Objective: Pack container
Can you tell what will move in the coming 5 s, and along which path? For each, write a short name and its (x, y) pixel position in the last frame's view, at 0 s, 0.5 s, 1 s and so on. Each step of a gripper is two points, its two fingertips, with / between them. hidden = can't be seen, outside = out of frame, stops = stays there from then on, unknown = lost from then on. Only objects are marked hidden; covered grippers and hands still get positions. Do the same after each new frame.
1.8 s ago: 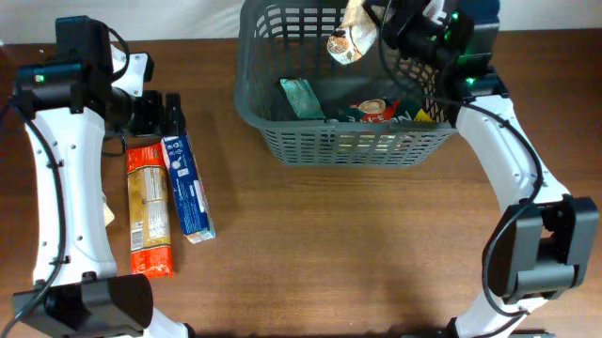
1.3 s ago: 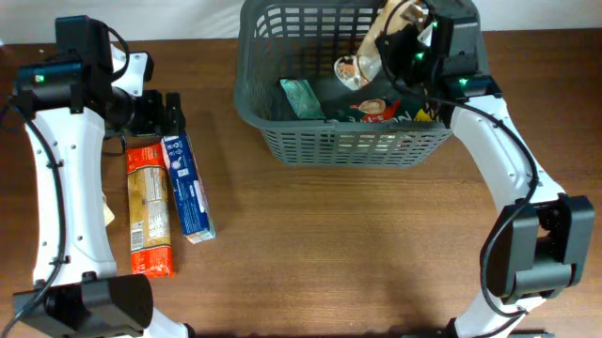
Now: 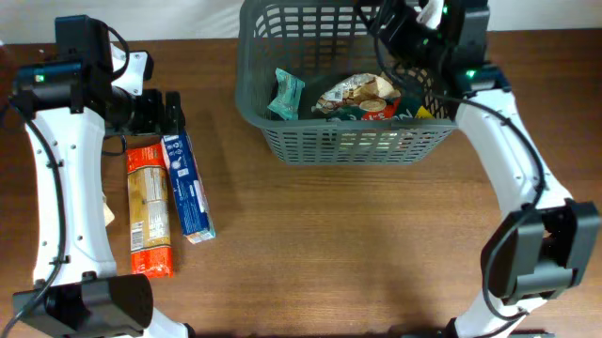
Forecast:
blue multicolour tissue pack: (187, 181) (187, 181) (187, 181) (187, 181) (187, 181) (187, 181) (189, 188) (184, 174) (168, 126) (167, 89) (226, 92)
robot's left gripper: (132, 126)/(184, 122) (132, 125)/(184, 122) (116, 116)/(171, 114) (118, 99)/(170, 98) (119, 85)/(170, 82) (170, 147)/(209, 135) (178, 164)/(216, 151) (194, 178)/(207, 173) (192, 163)/(196, 161) (143, 24)/(148, 24) outside
robot's right gripper: (357, 5)/(380, 30) (439, 14)/(493, 37) (598, 69)/outside outside (525, 273)/(569, 324) (526, 263)/(569, 313) (529, 258)/(577, 305) (531, 256)/(583, 301) (534, 255)/(583, 297) (536, 252)/(583, 291) (537, 253)/(583, 291)

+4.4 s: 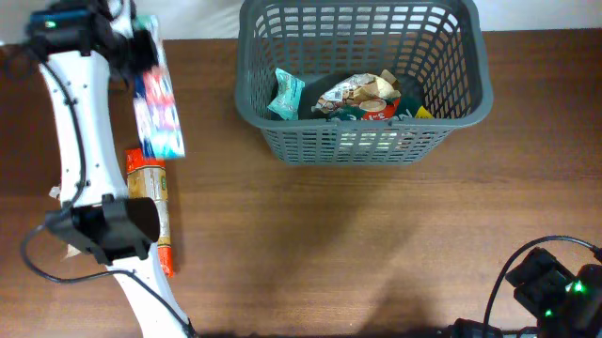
blue multicolour tissue pack: (155, 88) (214, 91) (273, 95) (332, 98) (335, 89) stops
orange spaghetti packet: (149, 213) (149, 213) (149, 213) (149, 213) (149, 213) (149, 213) (149, 213) (149, 213) (146, 212) (143, 171) (142, 75)
crumpled white and brown pouch: (82, 208) (82, 208) (82, 208) (82, 208) (82, 208) (82, 208) (82, 208) hidden (71, 200) stops
robot's left gripper: (147, 59)/(152, 58) outside (345, 66)/(348, 71) (327, 39)/(341, 92) (107, 68)/(162, 60) (147, 194)/(189, 189) (141, 251)/(189, 242) (118, 230)/(164, 214) (133, 231)/(175, 219) (145, 222)/(154, 219) (142, 120)/(151, 119)
robot's right gripper: (536, 252)/(583, 292) (537, 253)/(583, 291) (535, 252)/(579, 287) (534, 252)/(578, 286) (534, 243)/(578, 276) (534, 233)/(578, 262) (528, 220)/(574, 245) (529, 220)/(577, 243) (531, 215)/(579, 239) (536, 209)/(578, 230) (540, 206)/(577, 225)

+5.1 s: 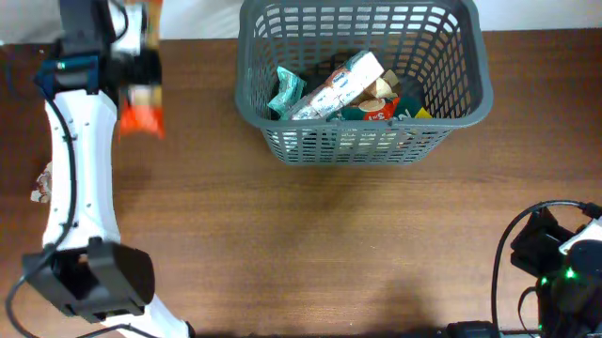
orange spaghetti packet: (142, 56) (249, 62) (357, 69) (349, 94) (340, 113) stops
crumpled white and brown pouch: (70, 199) (70, 199) (70, 199) (70, 199) (70, 199) (70, 199) (70, 199) (69, 202) (104, 187) (195, 139) (286, 91)
robot's left gripper: (143, 59)/(152, 59) outside (349, 74)/(351, 81) outside/(356, 46) (91, 99)/(145, 82) (97, 175)/(116, 157) (55, 197)/(75, 171) (25, 198)/(60, 161) (61, 234)/(93, 201) (95, 197)/(95, 196) outside
robot's right gripper: (540, 207)/(577, 225) (538, 208)/(573, 225) (531, 213)/(566, 229) (528, 214)/(562, 229) (529, 206)/(564, 222) (527, 201)/(562, 216) (523, 196)/(557, 211) (522, 196)/(557, 211) (519, 198)/(553, 212) stops

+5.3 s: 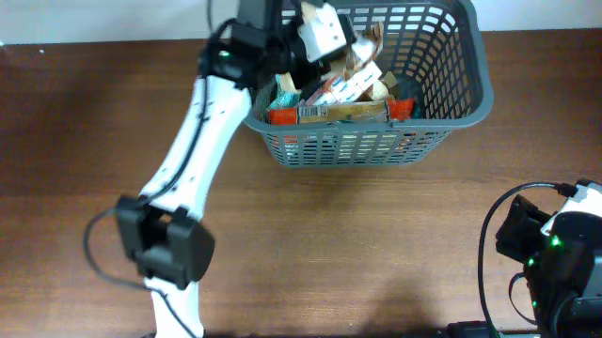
crumpled white and brown pouch: (340, 62) (340, 92) (337, 84) stops
robot's left gripper: (340, 47)/(340, 47) (339, 24)/(360, 68) outside/(205, 29) outside/(73, 190) outside outside stops
robot's right gripper: (517, 199)/(550, 213) (514, 198)/(554, 214) (571, 230)/outside outside outside outside outside (587, 301)/outside (462, 187)/(518, 187) (446, 193)/(495, 195) (440, 200)/(487, 202)

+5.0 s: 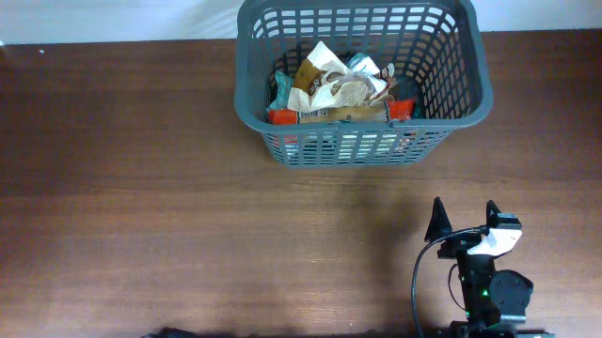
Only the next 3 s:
robot's left gripper: outside outside outside (134, 226)/(177, 208) (135, 232)/(176, 210) stops

